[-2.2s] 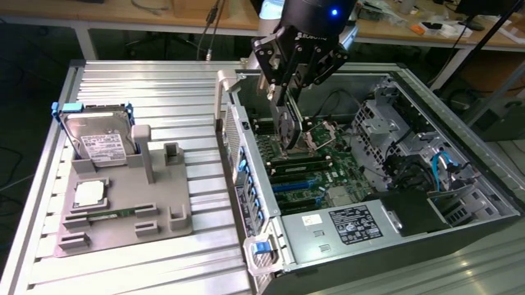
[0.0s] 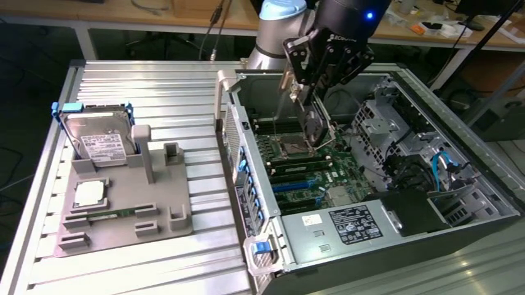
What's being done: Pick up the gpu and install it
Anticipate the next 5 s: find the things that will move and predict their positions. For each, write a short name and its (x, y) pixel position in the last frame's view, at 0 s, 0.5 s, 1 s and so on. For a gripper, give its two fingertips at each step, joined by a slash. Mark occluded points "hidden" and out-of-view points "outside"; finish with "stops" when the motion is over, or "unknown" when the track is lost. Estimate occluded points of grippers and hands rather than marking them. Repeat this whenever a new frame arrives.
green graphics card with black fan: (309, 110) (316, 109) (322, 108) (327, 108) (332, 108) (336, 108) (341, 107) stops
gripper: (316, 100)/(306, 101) (323, 100)/(314, 100) (329, 100)/(319, 100) (336, 100)/(327, 100) (341, 99)/(332, 100) (346, 99)/(337, 99) stops

